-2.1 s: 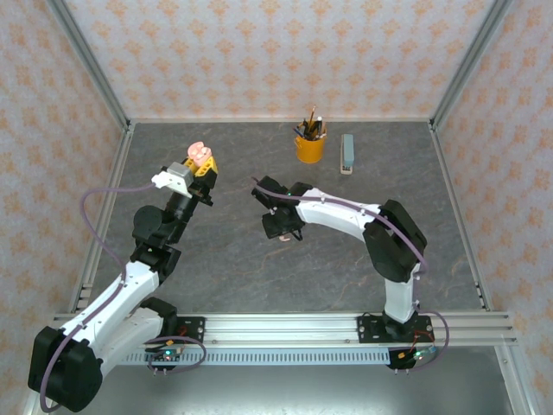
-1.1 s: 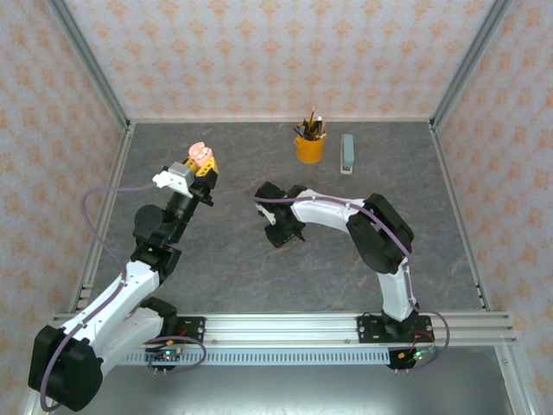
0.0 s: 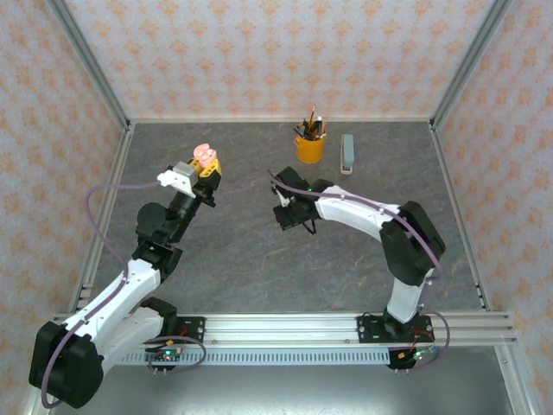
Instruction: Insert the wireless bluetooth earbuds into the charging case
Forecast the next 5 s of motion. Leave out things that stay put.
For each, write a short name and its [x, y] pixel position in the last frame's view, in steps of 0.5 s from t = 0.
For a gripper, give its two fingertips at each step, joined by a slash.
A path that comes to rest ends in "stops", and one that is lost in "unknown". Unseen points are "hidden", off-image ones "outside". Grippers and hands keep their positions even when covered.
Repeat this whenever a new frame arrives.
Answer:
robot's left gripper: [209, 157]/[215, 159] [216, 160]/[222, 163] [219, 161]/[225, 164] [219, 164]/[225, 167] [218, 164]/[223, 167] stops
robot's right gripper: [284, 220]/[287, 219] [282, 191]/[284, 190] [289, 209]/[292, 209] [280, 209]/[292, 207] [263, 192]/[276, 191] [264, 193]/[276, 193] [270, 210]/[280, 210] [269, 195]/[282, 196] [270, 202]/[282, 201] [269, 202]/[280, 201] [269, 202]/[276, 201]

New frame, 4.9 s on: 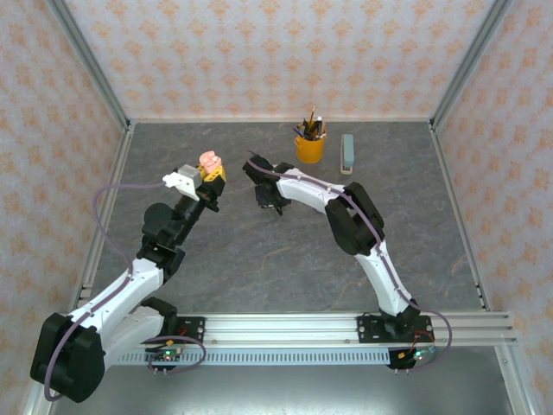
pink charging case: [210, 163] [210, 163] [213, 165] [223, 171] [237, 176] [253, 178] [264, 163] [266, 159] stops
robot's left gripper: [215, 164]/[220, 166] [215, 164]/[220, 166] [215, 165]/[221, 167] [227, 174]/[232, 176] [243, 182]/[247, 186] [256, 181]/[260, 185] [268, 165]/[272, 170] [271, 162]/[275, 167] stops
robot's right gripper: [269, 202]/[277, 201] [271, 201]/[273, 201] [284, 204]/[286, 204] [289, 184]/[290, 184] [289, 163]/[292, 163] [283, 143]/[285, 143] [276, 147]/[278, 146] [273, 147]/[275, 146] [271, 151]/[273, 150] [271, 153]/[272, 152] [275, 152]/[279, 151]

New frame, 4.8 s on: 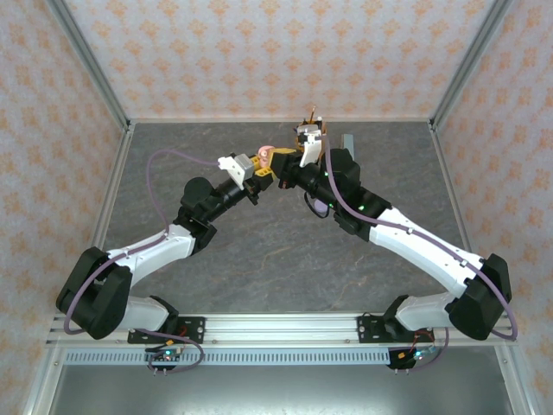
pink charging case: [266, 156] [267, 161] [269, 164] [271, 165] [271, 165] [271, 164] [271, 164] [271, 164] [274, 169] [278, 177] [283, 193]
robot's left gripper: [271, 159]/[275, 164] [270, 164]/[274, 169] [274, 168]/[278, 173] [275, 167]/[279, 172] [275, 167]/[279, 172] [275, 166]/[278, 172] [275, 167]/[278, 172] [275, 167]/[278, 172] [278, 172]/[282, 177] [279, 176]/[283, 179] [284, 199]/[287, 200]
robot's right gripper: [271, 153]/[273, 152] [288, 154]/[301, 152] [275, 148]/[291, 148] [269, 161]/[288, 159] [268, 158]/[287, 157] [273, 158]/[292, 156] [283, 152]/[302, 151] [269, 133]/[286, 133] [286, 162]/[297, 161] [312, 170]/[326, 172] [321, 187]/[335, 189]

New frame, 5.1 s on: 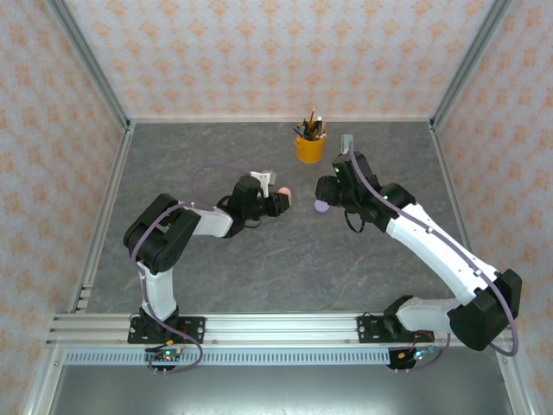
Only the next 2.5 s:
pink charging case: [284, 195] [288, 199] [293, 200] [297, 201] stops
robot's left gripper: [285, 200]/[289, 200] [286, 204]/[292, 203] [270, 205]/[293, 198] [213, 171]/[244, 168] [159, 199]/[192, 197] [172, 200]/[202, 200]
robot's right gripper: [322, 187]/[336, 189] [329, 185]/[343, 188] [332, 183]/[347, 186] [376, 176]/[408, 191] [393, 180]/[422, 195] [385, 195]/[414, 205]

